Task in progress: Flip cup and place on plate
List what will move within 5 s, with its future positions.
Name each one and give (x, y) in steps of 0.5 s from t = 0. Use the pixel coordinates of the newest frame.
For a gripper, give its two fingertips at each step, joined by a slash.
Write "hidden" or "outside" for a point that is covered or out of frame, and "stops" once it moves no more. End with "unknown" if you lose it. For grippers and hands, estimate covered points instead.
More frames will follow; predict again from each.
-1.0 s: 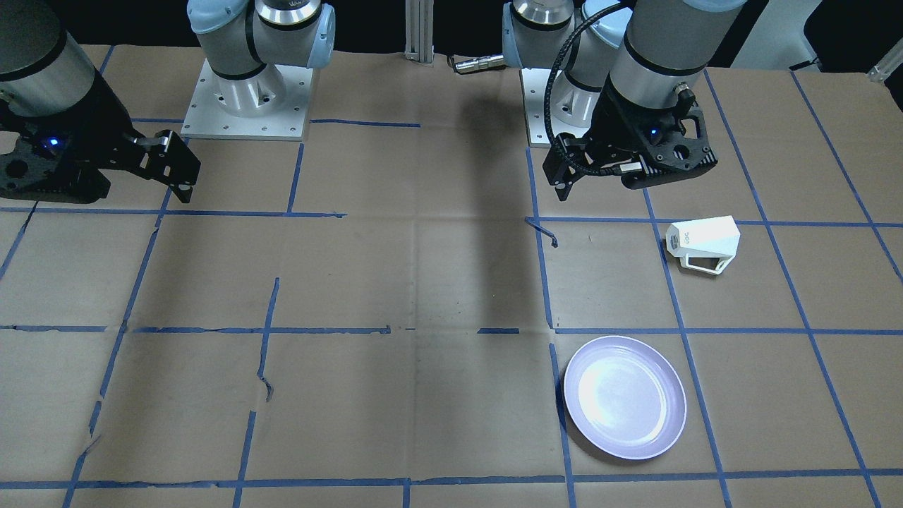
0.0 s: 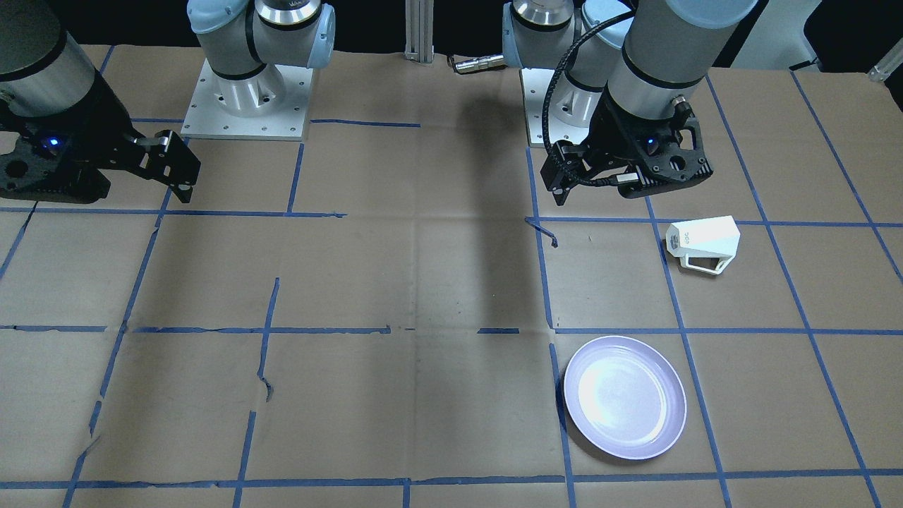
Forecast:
white faceted cup with handle: (703, 241) (703, 241) (703, 241) (703, 241) (703, 241) (703, 241) (703, 241) (703, 241) (705, 240) (713, 237) (721, 235)
robot's left gripper: (621, 188)/(559, 200) (646, 188)/(583, 200) (752, 194)/(690, 203) (868, 162)/(810, 164) (869, 151)/(821, 145) (824, 174)/(799, 156) (782, 221)/(781, 195) (740, 237)/(753, 209) (723, 236)/(741, 210) (716, 233)/(724, 222) (734, 225)/(735, 224)

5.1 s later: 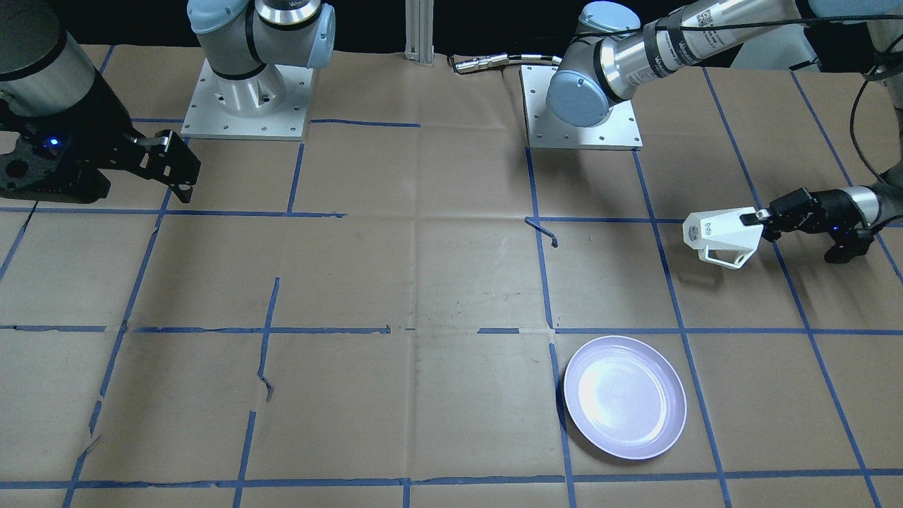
white faceted cup with handle: (722, 234) (734, 241) (745, 247) (748, 265) (719, 321) (677, 355) (649, 374) (640, 372) stops
robot's left gripper: (739, 222)/(740, 220) (780, 181)/(781, 180) (782, 196)/(783, 195) (749, 259)/(748, 259) (699, 311)/(696, 311) (651, 342)/(648, 342) (618, 372)/(616, 372) (616, 375)/(613, 375) (627, 374)/(604, 376) (655, 327)/(597, 333) (627, 228)/(562, 234)

